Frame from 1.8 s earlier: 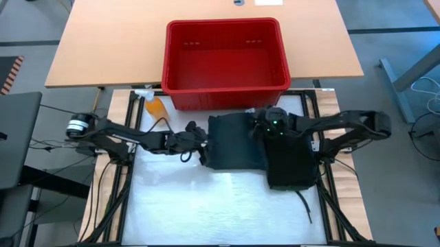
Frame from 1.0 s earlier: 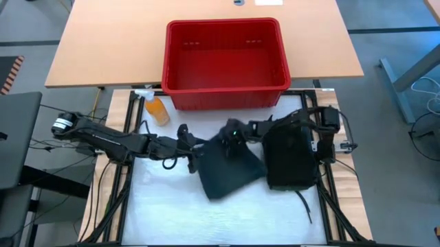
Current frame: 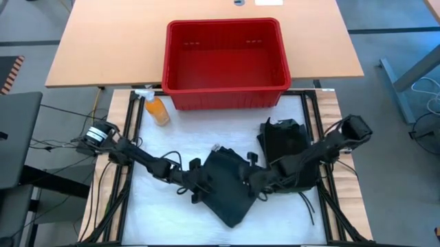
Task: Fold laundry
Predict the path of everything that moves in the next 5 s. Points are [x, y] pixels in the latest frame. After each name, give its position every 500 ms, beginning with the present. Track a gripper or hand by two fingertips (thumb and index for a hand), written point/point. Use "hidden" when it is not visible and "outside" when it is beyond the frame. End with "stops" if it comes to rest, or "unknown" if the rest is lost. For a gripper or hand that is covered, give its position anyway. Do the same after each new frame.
folded dark blue garment: [228, 185] [224, 185] [221, 185] [221, 185] [221, 185] [221, 185] [216, 174] [208, 172] stops
stack of folded black and green clothes: [288, 156] [288, 156] [288, 156] [288, 156] [288, 156] [288, 156] [288, 156] [287, 156] [280, 156] stops
left gripper: [212, 180]/[210, 192] [207, 184]/[204, 193] [201, 189]/[199, 195] [217, 164]/[215, 176] [225, 132]/[226, 139] [226, 166]/[224, 169] [226, 172]/[223, 174] [217, 170]/[213, 172] [244, 144]/[245, 160] [251, 134]/[254, 155] [252, 132]/[254, 154]
right gripper: [240, 177]/[241, 183] [226, 161]/[229, 165] [212, 145]/[216, 148] [253, 156]/[256, 161] [286, 163]/[289, 172] [287, 162]/[291, 172] [287, 162]/[291, 172] [280, 165]/[284, 174] [272, 165]/[276, 173] [277, 154]/[281, 164] [281, 147]/[285, 158]

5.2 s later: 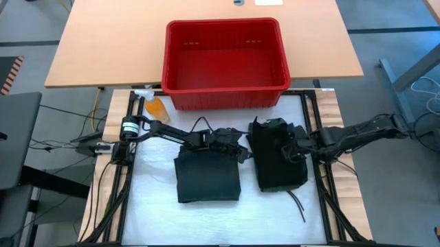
folded dark blue garment: [208, 172] [206, 172] [207, 167] [207, 165] [208, 164] [209, 163] [210, 162] stops
stack of folded black and green clothes: [278, 155] [262, 148] [264, 142] [261, 142] [260, 142] [262, 143] [265, 143] [267, 144] [268, 145] stops
left gripper: [252, 132]/[254, 154] [253, 135]/[252, 150] [250, 123]/[249, 143] [251, 122]/[250, 141] [254, 122]/[252, 140] [258, 122]/[256, 140] [262, 122]/[260, 140] [265, 122]/[262, 141] [265, 126]/[260, 143] [266, 129]/[262, 145] [268, 131]/[265, 147]
right gripper: [280, 148]/[285, 158] [259, 137]/[261, 146] [270, 130]/[272, 139] [265, 133]/[267, 142] [262, 136]/[263, 144] [266, 136]/[267, 144] [269, 136]/[270, 143] stops

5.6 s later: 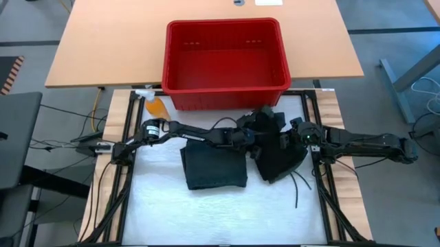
stack of folded black and green clothes: [274, 145] [275, 148] [277, 151] [276, 155] [272, 157] [269, 159] [267, 162] [265, 165] [270, 157] [269, 145] [226, 128]
left gripper: [271, 134]/[269, 148] [271, 133]/[270, 147] [269, 133]/[267, 146] [259, 135]/[259, 150] [256, 137]/[256, 153] [257, 139]/[256, 155] [260, 140]/[257, 156] [263, 140]/[259, 158] [263, 142]/[262, 146] [256, 132]/[256, 135] [212, 119]/[212, 123]
right gripper: [273, 137]/[274, 144] [274, 140]/[275, 148] [274, 143]/[276, 151] [274, 145]/[276, 154] [272, 147]/[274, 155] [270, 152]/[271, 159] [267, 158]/[269, 165] [265, 165]/[267, 170] [274, 163]/[275, 167] [274, 152]/[276, 156] [239, 129]/[240, 133]

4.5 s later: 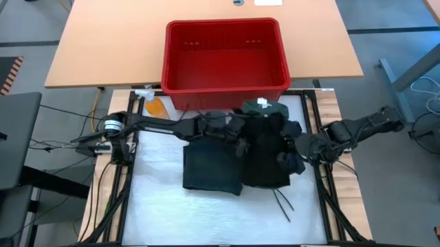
stack of folded black and green clothes: [269, 145] [226, 128] [193, 120] [206, 146] [216, 158] [219, 158] stops
left gripper: [256, 132]/[256, 135] [212, 119]/[212, 123] [180, 116]/[180, 120] [194, 143]/[194, 146] [204, 147]/[203, 155] [199, 135]/[199, 148] [194, 139]/[194, 150] [206, 161]/[205, 174] [207, 174]/[205, 182] [201, 164]/[199, 173] [192, 150]/[190, 160]
right gripper: [274, 152]/[276, 156] [239, 129]/[240, 133] [205, 119]/[206, 123] [218, 150]/[218, 154] [228, 158]/[229, 164] [238, 149]/[239, 157] [233, 145]/[234, 155] [217, 143]/[221, 153] [218, 150]/[221, 158] [232, 143]/[233, 155] [253, 147]/[250, 154]

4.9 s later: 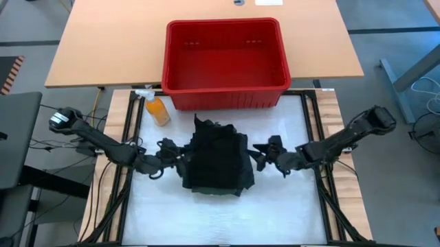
folded dark blue garment: [214, 165] [214, 165] [213, 164] [213, 164] [214, 162] [215, 156] [213, 139] [216, 72] [224, 42] [224, 46] [223, 55]
stack of folded black and green clothes: [219, 158] [219, 158] [218, 158] [216, 158] [215, 157] [215, 152] [212, 134] [216, 65] [224, 36] [224, 42] [223, 53]
left gripper: [193, 149]/[192, 161] [186, 152]/[184, 158] [190, 155]/[187, 162] [193, 157]/[191, 166] [199, 159]/[197, 167] [203, 155]/[203, 160] [198, 140]/[198, 144] [199, 80]/[199, 84] [212, 47]/[212, 51] [213, 42]/[212, 49] [210, 42]/[208, 53]
right gripper: [252, 145]/[247, 152] [258, 152]/[263, 165] [247, 156]/[251, 168] [236, 160]/[238, 170] [229, 162]/[230, 169] [229, 158]/[230, 162] [229, 142]/[230, 146] [236, 80]/[236, 84] [239, 46]/[239, 50] [240, 41]/[240, 47] [240, 41]/[241, 50]
hand on the left: outside outside outside outside outside outside outside outside [205, 217]/[190, 207] [199, 210]/[183, 201] [191, 202]/[173, 193]
hand on the right: outside outside outside outside outside outside outside outside [249, 217]/[262, 206] [253, 212]/[267, 200] [257, 205]/[273, 193]

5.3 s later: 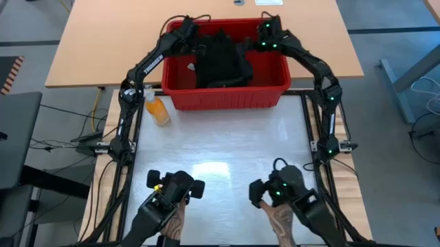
left gripper: [209, 41]/[206, 55] [208, 37]/[204, 47] [200, 86]/[200, 99] [195, 118]/[195, 128] [187, 143]/[187, 149] [174, 140]/[174, 145] stops
right gripper: [241, 41]/[241, 51] [253, 38]/[258, 47] [253, 96]/[252, 108] [256, 119]/[255, 131] [260, 136]/[260, 146] [271, 130]/[270, 136] [272, 132]/[272, 135] stops
hand on the left: [186, 197]/[167, 188] [175, 230]/[155, 218] outside outside outside outside outside outside outside outside outside
hand on the right: [260, 202]/[277, 189] [289, 244]/[305, 226] outside outside outside outside outside outside outside outside outside

